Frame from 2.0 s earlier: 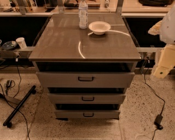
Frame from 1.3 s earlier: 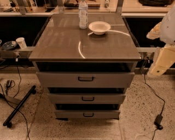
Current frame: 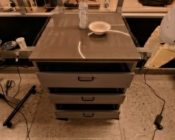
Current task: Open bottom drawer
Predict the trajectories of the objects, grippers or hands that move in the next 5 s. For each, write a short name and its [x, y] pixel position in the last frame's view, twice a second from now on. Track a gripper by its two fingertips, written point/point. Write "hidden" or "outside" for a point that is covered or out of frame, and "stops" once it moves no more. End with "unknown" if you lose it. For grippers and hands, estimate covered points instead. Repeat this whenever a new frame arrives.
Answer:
robot gripper with tan fingers: [144, 47]/[145, 66] [145, 42]/[148, 72] [146, 36]/[151, 77] [146, 38]/[151, 85] [142, 52]/[143, 100] [141, 53]/[143, 101] [137, 59]/[140, 105] [134, 67]/[136, 112] [131, 76]/[133, 121] [128, 89]/[129, 134] [126, 95]/[127, 139]

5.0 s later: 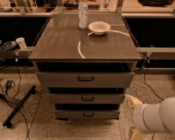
robot gripper with tan fingers: [126, 95]/[127, 139] [124, 109]/[125, 139] [121, 107]/[122, 139] [117, 105]/[117, 139] [112, 104]/[113, 139] [109, 105]/[110, 139] [108, 106]/[109, 139] [108, 107]/[108, 139] [106, 109]/[106, 139] [104, 111]/[103, 139] [103, 112]/[102, 139]

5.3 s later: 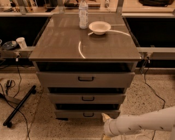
robot gripper with tan fingers: [102, 113]/[101, 139] [102, 114]/[100, 139] [101, 115]/[99, 139] [99, 113]/[97, 139] [98, 111]/[95, 139] [97, 110]/[94, 137] [96, 108]/[93, 134] [97, 106]/[92, 132] [99, 109]/[93, 133] [99, 108]/[92, 130] [99, 106]/[92, 128]

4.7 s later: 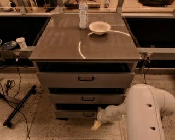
robot gripper with tan fingers: [98, 107]/[92, 129] [99, 106]/[91, 127] [98, 105]/[90, 125] [97, 105]/[89, 125] [97, 105]/[89, 126] [96, 105]/[89, 124] [95, 107]/[90, 118] [95, 108]/[90, 119] [95, 109]/[90, 120] [95, 110]/[90, 121] [95, 112]/[90, 123]

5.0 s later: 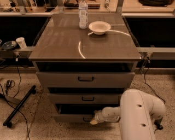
grey drawer with black handle: [87, 114] [87, 115] [87, 116] [87, 117] [87, 118] [87, 119] [87, 119] [87, 118] [87, 118] [87, 119] [87, 119]
robot gripper with tan fingers: [95, 112]/[90, 123] [94, 114]/[90, 125] [94, 115]/[90, 127] [94, 117]/[91, 129] [94, 119]/[91, 131] [94, 120]/[91, 132] [94, 121]/[91, 133] [98, 116]/[90, 135] [101, 116]/[91, 137] [102, 119]/[92, 139] [103, 122]/[93, 139]

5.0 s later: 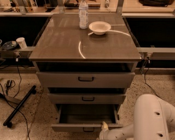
robot gripper with tan fingers: [103, 122]/[93, 139] [105, 125]/[94, 139] [106, 127]/[95, 139] [108, 127]/[97, 139] [110, 127]/[99, 139] [112, 126]/[100, 139] [113, 124]/[101, 139] [114, 117]/[102, 138] [115, 111]/[102, 133] [117, 110]/[103, 132] [123, 109]/[107, 128]

